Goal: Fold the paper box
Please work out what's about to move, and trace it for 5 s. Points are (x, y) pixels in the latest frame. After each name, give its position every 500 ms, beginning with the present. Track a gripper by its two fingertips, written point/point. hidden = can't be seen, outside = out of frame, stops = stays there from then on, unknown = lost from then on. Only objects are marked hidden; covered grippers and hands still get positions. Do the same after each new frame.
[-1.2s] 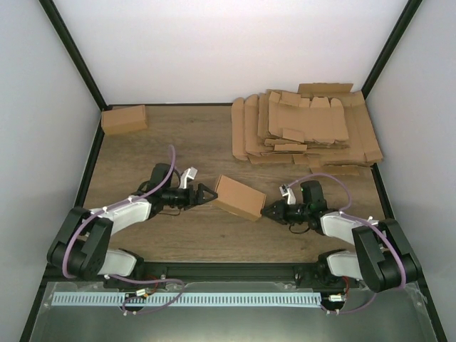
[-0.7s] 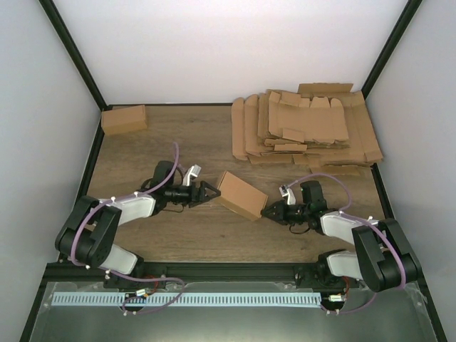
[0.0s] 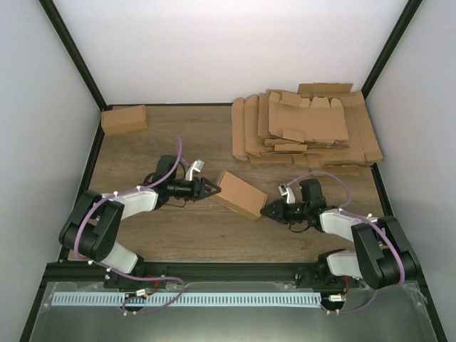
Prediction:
folded brown cardboard box: (239, 195) (196, 166) (133, 153) (106, 156) (102, 157) (98, 157) (98, 157) (99, 153) (101, 145) (102, 141) (102, 141)
robot's left gripper: (215, 192)/(220, 190) (185, 168)/(189, 164) (112, 165)/(114, 155) (91, 181)/(89, 170) (98, 177)/(93, 155) (86, 191)/(84, 169) (91, 193)/(91, 193) (92, 173)/(92, 173) (94, 166)/(94, 165) (98, 175)/(98, 167) (130, 167)/(142, 147)
robot's right gripper: (261, 211)/(264, 213) (263, 192)/(270, 194) (262, 195)/(269, 196) (261, 194)/(268, 194) (261, 194)/(268, 195) (261, 194)/(269, 195) (261, 192)/(269, 193) (260, 193)/(267, 193) (260, 193)/(267, 194) (261, 192)/(269, 193) (265, 179)/(283, 181)

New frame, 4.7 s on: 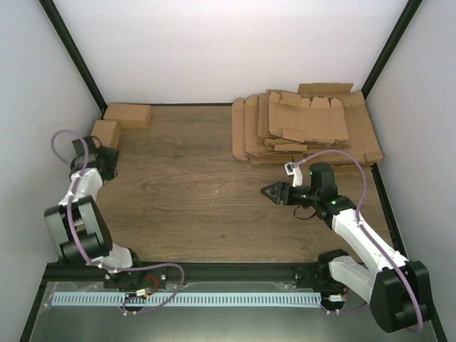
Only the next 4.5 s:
robot's left gripper: (111, 166)/(114, 151) (129, 165)/(146, 150) (125, 173)/(147, 164) (122, 174)/(145, 164) (118, 172)/(142, 161) (113, 158)/(137, 150) (117, 159)/(142, 152) (125, 160)/(151, 157) stops
robot's right gripper: (262, 190)/(271, 191) (264, 169)/(284, 170) (280, 164)/(303, 165) (284, 164)/(307, 165) (283, 160)/(307, 160) (298, 146)/(320, 146) (301, 146)/(324, 144) (295, 157)/(318, 154) (293, 163)/(318, 159) (296, 159)/(321, 157)

